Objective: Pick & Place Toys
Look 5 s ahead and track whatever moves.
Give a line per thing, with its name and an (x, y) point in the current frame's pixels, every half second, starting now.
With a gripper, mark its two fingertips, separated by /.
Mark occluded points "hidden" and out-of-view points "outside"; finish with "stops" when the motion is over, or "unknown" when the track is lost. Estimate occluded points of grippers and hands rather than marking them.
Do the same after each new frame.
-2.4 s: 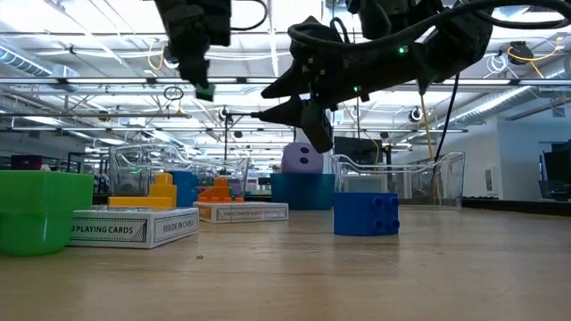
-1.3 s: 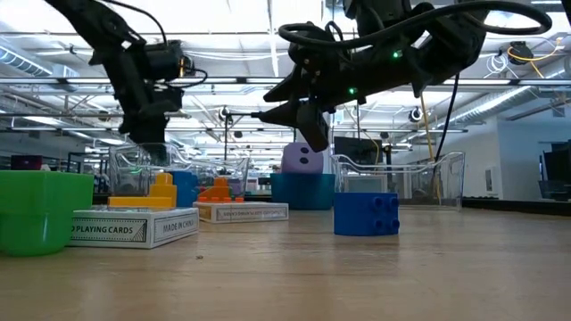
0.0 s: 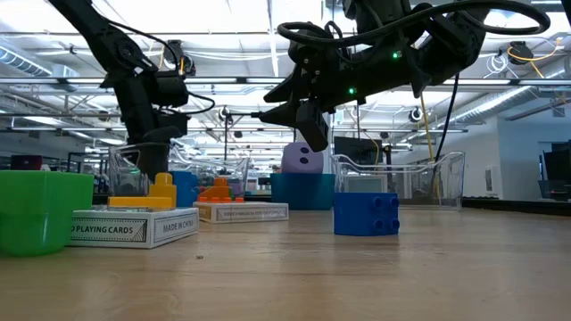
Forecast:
robot's left gripper: (159, 185)/(167, 183) (177, 141)/(185, 136) (172, 68)/(175, 58) (187, 86)/(188, 72) (200, 108)/(204, 100) (219, 96)/(222, 93) (217, 104)/(218, 97) (224, 151)/(228, 150) (223, 165)/(225, 163) (228, 179)/(230, 179) (230, 200)/(233, 205)
robot's right gripper: (263, 118)/(267, 101) (263, 120)/(268, 103) (264, 122)/(268, 105) (264, 121)/(268, 104) (264, 121)/(269, 106) (257, 119)/(261, 104) (263, 139)/(265, 123) (307, 195)/(304, 179) (304, 190)/(301, 173) stops

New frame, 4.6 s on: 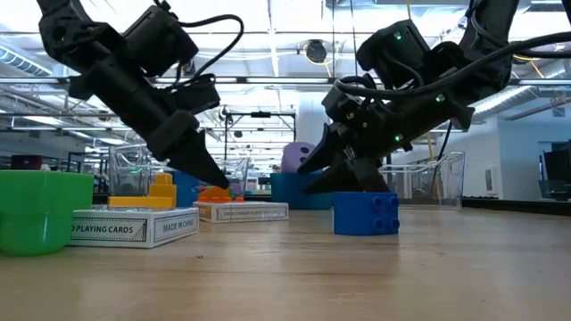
orange toy brick: (219, 204) (217, 203) (212, 207) (210, 198) (183, 103) (154, 90) (145, 141) (153, 156) (149, 180) (145, 187) (141, 193)
red and white playing card box: (241, 211) (255, 211) (260, 194) (278, 210) stops
robot's left gripper: (227, 182)/(229, 183) (231, 200)/(234, 205) (217, 212)/(220, 216) (220, 206)/(221, 208) (193, 117)/(192, 120) (162, 88)/(164, 90) (149, 147)/(154, 149) (160, 157)/(167, 157) (157, 188)/(164, 190) (155, 187)/(169, 191) (168, 137)/(183, 136)

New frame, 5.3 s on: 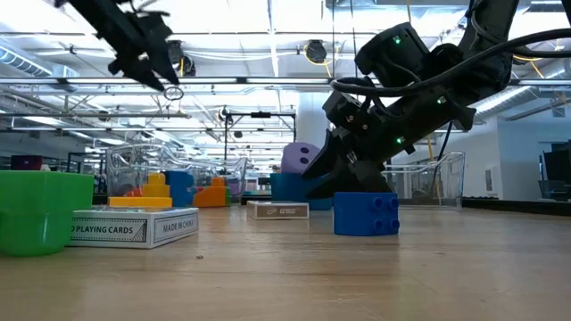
flat yellow toy brick: (140, 202) (140, 202) (140, 202) (140, 202) (140, 202) (140, 202) (140, 202) (144, 201) (166, 170) (201, 119) (213, 108)
robot's left gripper: (166, 94)/(180, 89) (189, 90)/(195, 77) (184, 116)/(183, 97) (168, 154)/(171, 146) (154, 177)/(161, 174) (143, 187)/(151, 183) (135, 209)/(140, 209) (137, 209)/(137, 210) (158, 190)/(157, 188) (196, 131)/(194, 117) (208, 123)/(205, 108)
robot's right gripper: (307, 195)/(305, 179) (307, 195)/(305, 179) (305, 193)/(304, 177) (303, 190)/(303, 176) (303, 192)/(302, 178) (303, 192)/(302, 178) (303, 192)/(302, 178) (303, 192)/(302, 178) (302, 189)/(300, 175) (281, 144)/(279, 125) (257, 101)/(255, 84)

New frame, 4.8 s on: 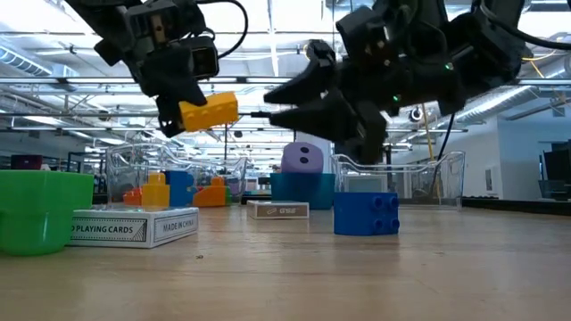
flat yellow toy brick: (209, 111) (224, 102) (238, 93) (242, 91) (252, 87) (277, 95) (279, 94) (280, 89) (280, 85) (281, 81) (241, 67)
robot's left gripper: (205, 124)/(202, 109) (221, 110)/(217, 94) (235, 108)/(231, 92) (242, 115)/(234, 84) (239, 79)/(233, 54) (228, 52)/(230, 49) (255, 81)/(256, 96) (264, 72)/(266, 89) (271, 78)/(273, 97) (275, 74)/(279, 95) (275, 69)/(276, 81)
robot's right gripper: (272, 124)/(268, 106) (252, 101)/(249, 84) (252, 100)/(249, 86) (251, 96)/(250, 88) (260, 92)/(260, 85) (283, 93)/(284, 93) (286, 89)/(286, 94) (288, 90)/(289, 96) (287, 83)/(288, 89) (286, 78)/(287, 85) (288, 68)/(288, 80)

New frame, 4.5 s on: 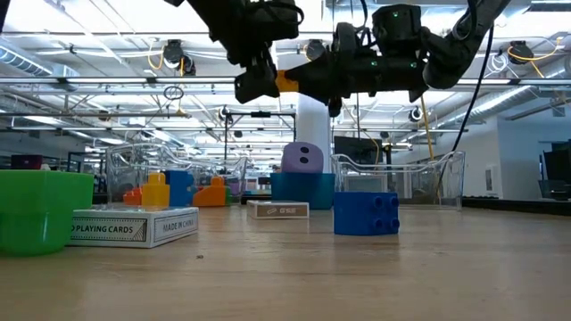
flat yellow toy brick: (281, 81) (241, 67) (201, 53) (180, 75) (171, 120) (162, 165) hidden hidden hidden hidden hidden
robot's left gripper: (275, 74)/(279, 95) (275, 69)/(276, 81) (215, 33)/(219, 39) (161, 94)/(167, 99) (162, 141)/(168, 144) (161, 170)/(166, 172) (159, 183)/(165, 185) (162, 163)/(173, 165) (189, 97)/(196, 92) (200, 73)/(199, 59) (203, 77)/(201, 61)
robot's right gripper: (286, 78)/(287, 85) (288, 68)/(288, 80) (293, 58)/(290, 72) (293, 60)/(290, 74) (293, 60)/(290, 74) (292, 61)/(290, 74) (293, 62)/(290, 75) (293, 62)/(290, 75) (293, 68)/(291, 81) stops

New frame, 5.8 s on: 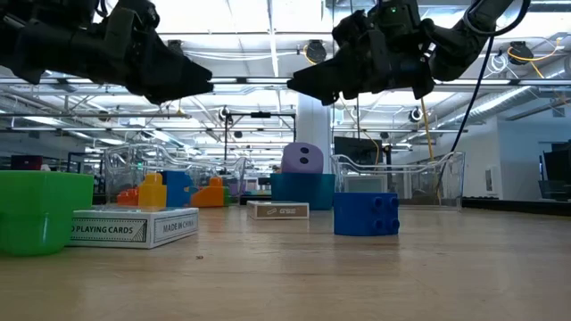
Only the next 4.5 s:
blue toy brick: (366, 214) (366, 214) (366, 214) (366, 214) (365, 214) (360, 212) (323, 175) (295, 129) (291, 88) (296, 63)
robot's left gripper: (214, 84)/(213, 73) (212, 96)/(210, 84) (204, 118)/(203, 96) (211, 80)/(196, 53) (212, 82)/(198, 57) (212, 83)/(198, 57) (210, 92)/(196, 69) (242, 61)/(229, 49) (287, 52)/(279, 54) (298, 58)/(292, 65)
robot's right gripper: (294, 75)/(289, 83) (294, 51)/(286, 66) (333, 79)/(320, 92) (369, 152)/(349, 157) (376, 184)/(356, 182) (368, 218)/(351, 213) (326, 184)/(321, 184) (293, 133)/(291, 146) (290, 68)/(284, 84) (293, 48)/(285, 65)

